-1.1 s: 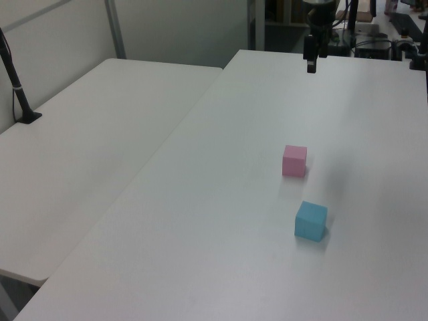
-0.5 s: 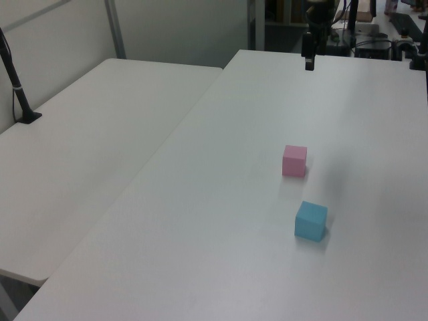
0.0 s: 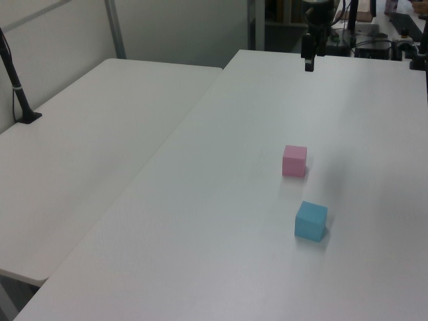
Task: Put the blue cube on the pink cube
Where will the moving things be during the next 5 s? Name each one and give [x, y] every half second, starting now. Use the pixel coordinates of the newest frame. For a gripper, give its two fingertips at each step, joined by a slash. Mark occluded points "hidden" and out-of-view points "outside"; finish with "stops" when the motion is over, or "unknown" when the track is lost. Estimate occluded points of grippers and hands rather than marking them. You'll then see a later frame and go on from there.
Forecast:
blue cube: [311, 221] [311, 221] [311, 221] [311, 221] [311, 222] [310, 217] [302, 177] [297, 110] [296, 122] [295, 138] [296, 142]
gripper: [321, 57]/[310, 71] [313, 72]/[304, 88] [309, 121]/[305, 142] [309, 176]/[307, 201] [316, 199]/[315, 225] [316, 212]/[314, 233] [308, 170]/[304, 185] [303, 104]/[299, 115] [303, 118]/[300, 129] [300, 134]/[299, 145] [301, 135]/[300, 148]

